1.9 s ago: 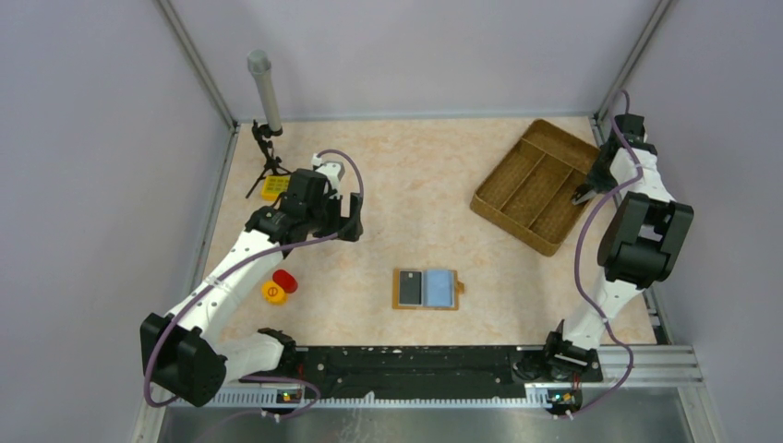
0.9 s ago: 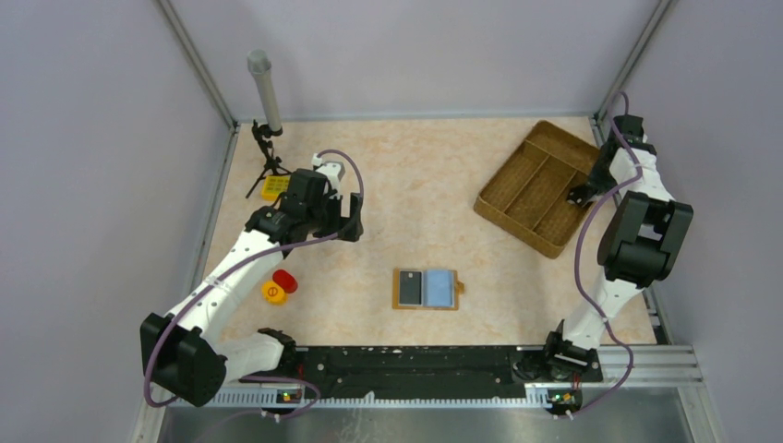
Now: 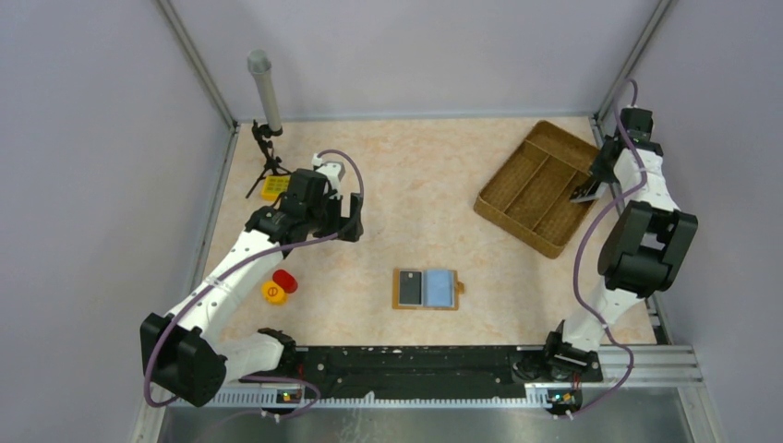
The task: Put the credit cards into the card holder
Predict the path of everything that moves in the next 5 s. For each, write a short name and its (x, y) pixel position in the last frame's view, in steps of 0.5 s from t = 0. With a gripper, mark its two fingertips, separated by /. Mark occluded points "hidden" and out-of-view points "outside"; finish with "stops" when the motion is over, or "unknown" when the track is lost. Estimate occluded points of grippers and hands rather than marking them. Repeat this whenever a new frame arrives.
black credit card: (584, 192) (577, 191) (573, 195) (543, 200) (466, 204) (420, 211) (404, 223) (404, 247) (411, 278) (412, 284) (413, 286)
robot's left gripper: (327, 226)/(360, 230) (327, 226)/(361, 231) (333, 225)/(365, 231) (344, 221)/(374, 228) (383, 210)/(400, 216) (401, 218)/(408, 220) (404, 223)/(404, 223) (407, 262)/(407, 262) (409, 280)/(409, 280) (411, 285)/(411, 285) (413, 288)/(413, 288)
robot's right gripper: (598, 179)/(598, 179) (594, 173)/(594, 173) (581, 194)/(581, 194) (570, 176)/(571, 176) (481, 176)/(481, 176) (418, 211)/(418, 211) (415, 215)/(419, 212) (445, 255)/(463, 256) (449, 278)/(468, 279) (456, 284)/(464, 285) (460, 286)/(465, 287)

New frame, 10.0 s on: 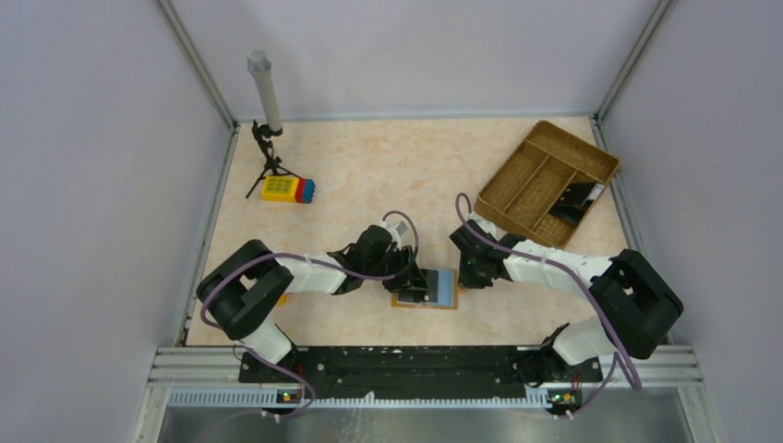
robot's left gripper: (420, 288)/(428, 286) (411, 286)/(423, 284) (425, 289)/(432, 288) (427, 289)/(438, 289) (404, 274)/(426, 275) (389, 284)/(404, 284) (390, 288)/(402, 288) (393, 290)/(402, 290) stops
robot's right gripper: (464, 285)/(464, 285) (464, 285)/(464, 285) (464, 285)/(464, 285) (464, 285)/(464, 285) (463, 281)/(475, 282) (445, 286)/(453, 287) (445, 293)/(450, 294) (443, 293)/(448, 294) (438, 291)/(443, 292) (437, 286)/(441, 288) (450, 291)/(456, 292)

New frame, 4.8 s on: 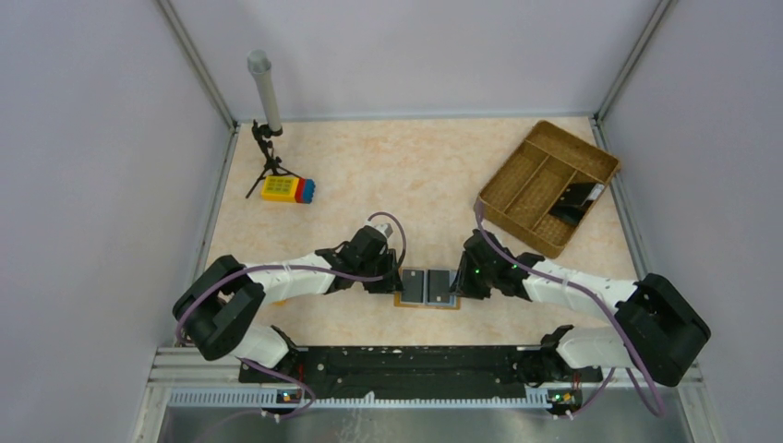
robot's right gripper: (450, 291)/(456, 292) (448, 288)/(453, 290) (446, 289)/(450, 291) (447, 289)/(451, 290) (446, 289)/(450, 290) (433, 289)/(439, 291) (431, 285)/(437, 286) (428, 284)/(434, 285) (422, 282)/(427, 282) (420, 275)/(428, 275) (429, 267)/(445, 268)

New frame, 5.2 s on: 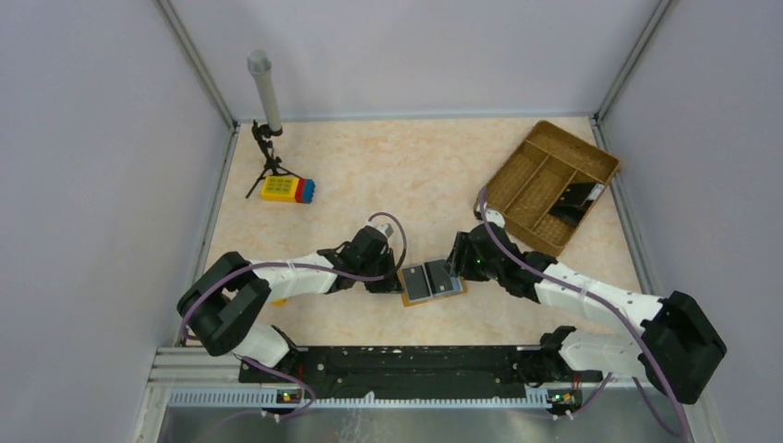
black credit card: (439, 277) (439, 277) (435, 277) (430, 277) (420, 279) (416, 281) stops
robot's left gripper: (401, 290)/(402, 289) (401, 290)/(402, 289) (401, 290)/(402, 289) (401, 290)/(402, 290) (401, 289)/(402, 289) (385, 284)/(387, 284) (370, 278)/(374, 277) (340, 231)/(371, 230) (305, 225)/(341, 226) stops
robot's right gripper: (445, 266)/(460, 267) (447, 279)/(457, 279) (443, 281)/(452, 282) (434, 283)/(441, 284) (418, 282)/(427, 281) (413, 283)/(431, 281) (423, 280)/(443, 278) (461, 257)/(491, 257) (551, 196)/(576, 206) (576, 194)/(589, 203) (575, 200)/(585, 207)

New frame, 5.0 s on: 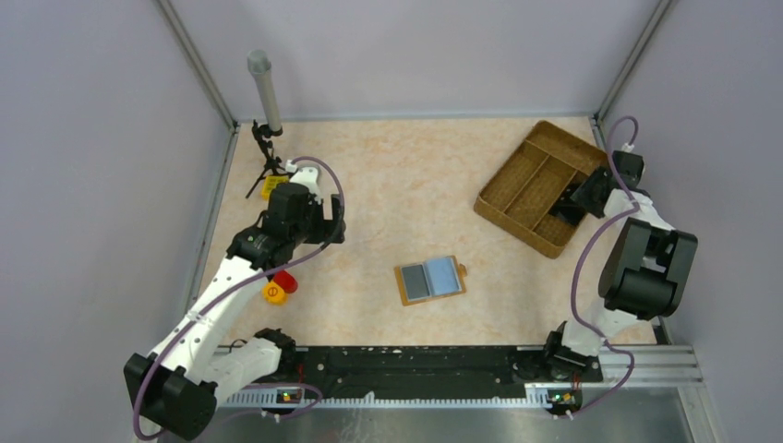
black credit card: (569, 207) (569, 207) (569, 207) (569, 207) (569, 207) (569, 207) (559, 203) (516, 192) (440, 219) (406, 265) (405, 267)
robot's left gripper: (307, 224)/(342, 226) (307, 225)/(343, 226) (307, 225)/(343, 226) (308, 225)/(344, 227) (309, 225)/(344, 227) (309, 225)/(344, 227) (309, 225)/(344, 227) (322, 226)/(355, 231) (375, 237)/(394, 248) (397, 258)/(403, 268) (404, 272)/(404, 272)
robot's right gripper: (575, 200)/(585, 207) (575, 203)/(578, 205) (582, 192)/(583, 193) (589, 188)/(592, 190) (582, 201)/(588, 206) (579, 203)/(582, 205) (583, 194)/(584, 194) (577, 171)/(577, 171) (452, 219)/(452, 219) (419, 259)/(419, 259) (414, 256)/(420, 246)

